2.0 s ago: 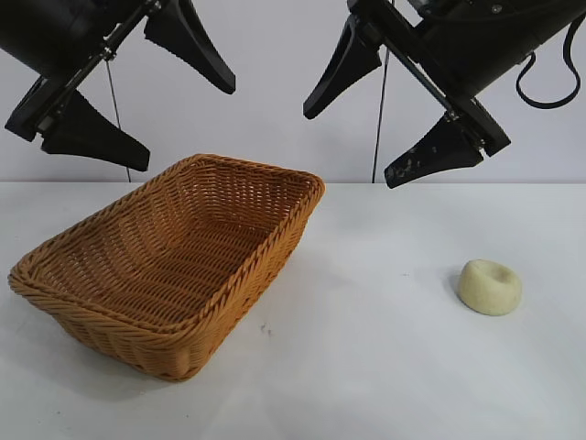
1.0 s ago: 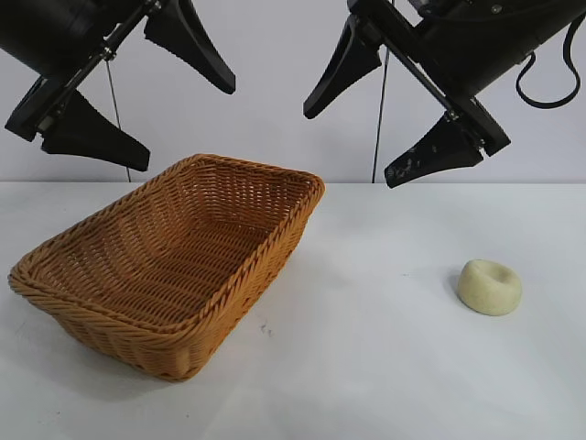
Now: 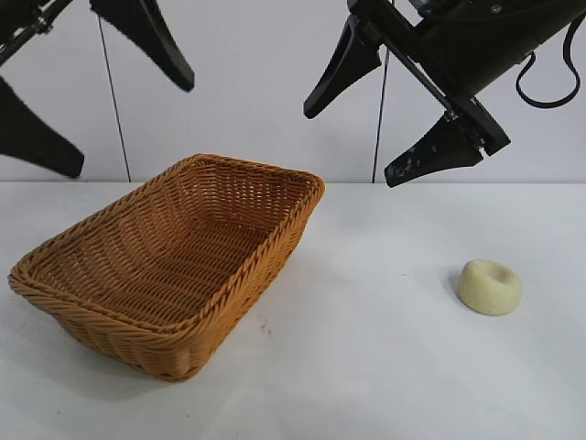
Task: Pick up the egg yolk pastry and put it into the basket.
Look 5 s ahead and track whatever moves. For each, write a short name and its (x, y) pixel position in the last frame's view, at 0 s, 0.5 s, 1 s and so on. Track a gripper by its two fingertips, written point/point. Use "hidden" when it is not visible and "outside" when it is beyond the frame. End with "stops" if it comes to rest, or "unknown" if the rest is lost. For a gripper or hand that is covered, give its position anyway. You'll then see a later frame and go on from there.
brown wicker basket: (170, 263) (170, 263) (170, 263) (170, 263) (170, 263) (170, 263) (170, 263) (171, 263) (188, 261) (217, 230) (259, 238)
left gripper: (190, 87)/(80, 171) (136, 143)/(5, 230) (120, 209)/(6, 295) (113, 243)/(9, 325) (129, 250)/(35, 338) (144, 256)/(61, 350) (152, 297)/(74, 386) (126, 323)/(84, 375) (111, 319)/(102, 349) (106, 254)/(98, 281) (136, 241)/(99, 234)

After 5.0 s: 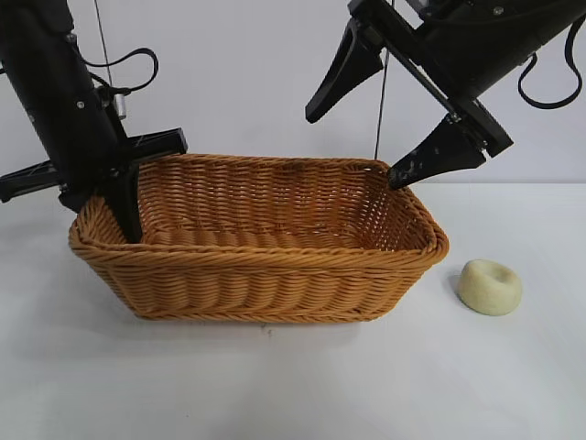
brown wicker basket: (259, 238) (262, 233) (262, 260) (262, 272) stops
left gripper: (136, 241)/(99, 234) (142, 235)/(103, 226) (149, 261)/(109, 253) (180, 255)/(90, 270) (129, 194)/(35, 200) (41, 192)/(0, 196) (2, 186)/(0, 191) outside outside outside outside
right gripper: (309, 119)/(390, 184) (309, 119)/(390, 184) (309, 119)/(390, 184) (309, 119)/(390, 184) (309, 119)/(390, 184) (309, 119)/(390, 184) (309, 119)/(390, 184) (309, 119)/(390, 184) (309, 119)/(390, 184) (309, 119)/(390, 184) (319, 123)/(402, 182)

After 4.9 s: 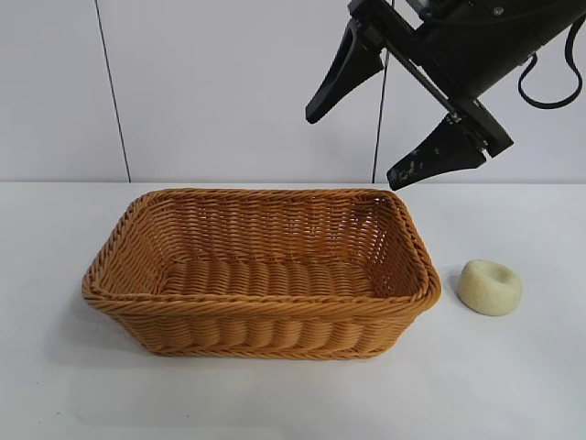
pale yellow egg yolk pastry: (490, 287) (490, 287) (490, 287) (490, 287) (487, 287) (486, 287) (492, 259) (482, 155) (365, 138) (258, 188) (251, 228)
right gripper: (309, 119)/(390, 184) (374, 141)/(468, 173) (449, 190)/(548, 211) (471, 252)/(566, 274) (428, 265)/(513, 293) (464, 288)/(509, 287) (480, 264)/(511, 251) (470, 160)/(506, 143) (355, 145)/(389, 123) (249, 195)/(278, 177) (230, 212)/(281, 199)

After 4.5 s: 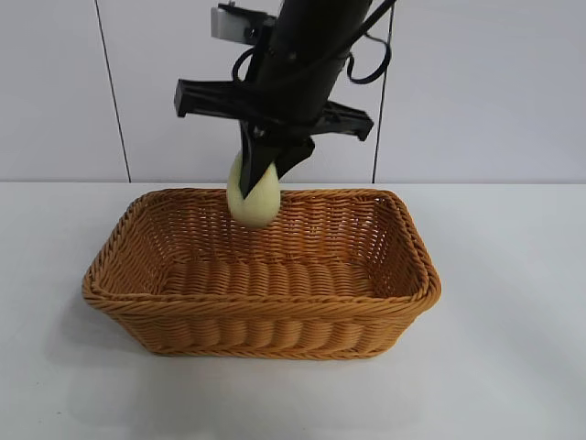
pale yellow egg yolk pastry: (254, 190) (251, 230) (249, 270) (248, 283) stops
right gripper: (244, 197)/(274, 180) (229, 212)/(281, 200) (214, 228)/(288, 220) (235, 173)/(321, 170) (366, 146)/(447, 147) (483, 131)/(564, 138) (520, 156)/(584, 162) outside outside outside outside

